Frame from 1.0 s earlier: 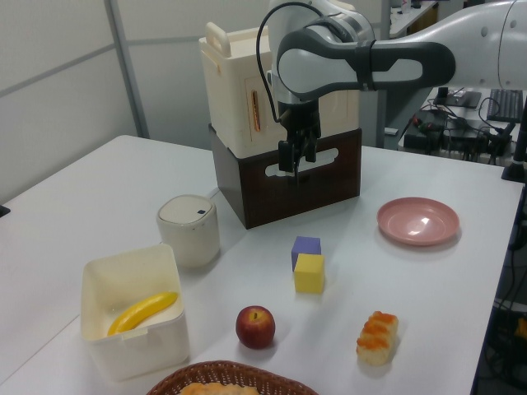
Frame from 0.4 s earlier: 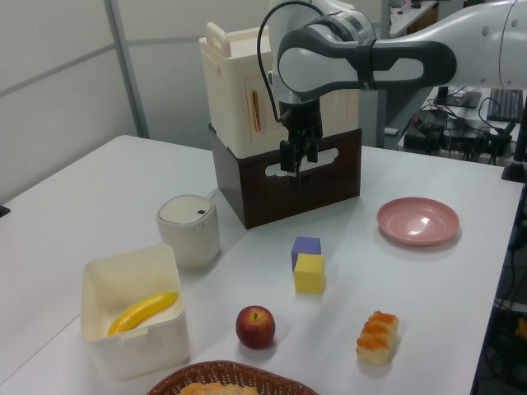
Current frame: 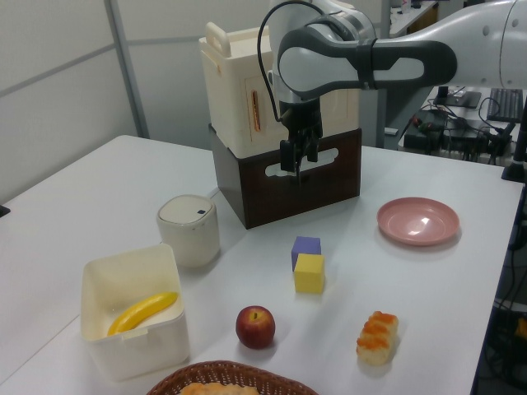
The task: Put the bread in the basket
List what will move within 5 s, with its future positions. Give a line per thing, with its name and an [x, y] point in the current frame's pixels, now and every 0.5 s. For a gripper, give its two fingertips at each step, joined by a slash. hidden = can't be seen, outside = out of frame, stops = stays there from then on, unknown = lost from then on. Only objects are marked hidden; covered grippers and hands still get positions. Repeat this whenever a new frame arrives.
gripper: [314, 162]/[297, 183] [314, 161]/[297, 183] [315, 162]/[298, 184] [316, 163]/[299, 184] [318, 165]/[303, 187] [322, 166]/[308, 188] [330, 168]/[320, 190] [348, 212]/[346, 237] [365, 255]/[368, 280] [371, 295]/[376, 321] [376, 322]/[382, 349]

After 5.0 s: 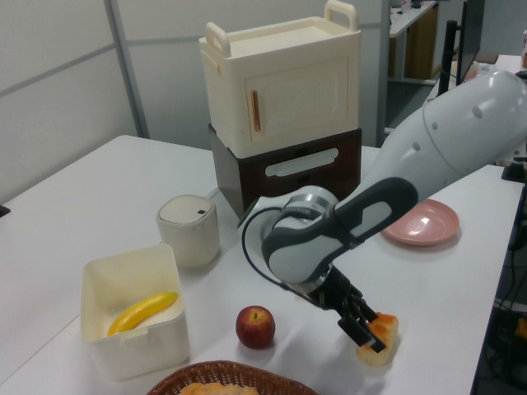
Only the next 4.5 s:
bread roll with orange top: [377, 339] [377, 342] [370, 335] [357, 321] [316, 332] [281, 378] hidden hidden hidden hidden
gripper: [376, 321]/[381, 348] [377, 330]/[382, 345] [369, 325]/[369, 326] [358, 310]/[358, 311] [316, 309]/[317, 310] [274, 355]/[273, 358] [245, 317]/[227, 349] [266, 225]/[243, 253] [311, 169]/[290, 191] [317, 164]/[298, 186]

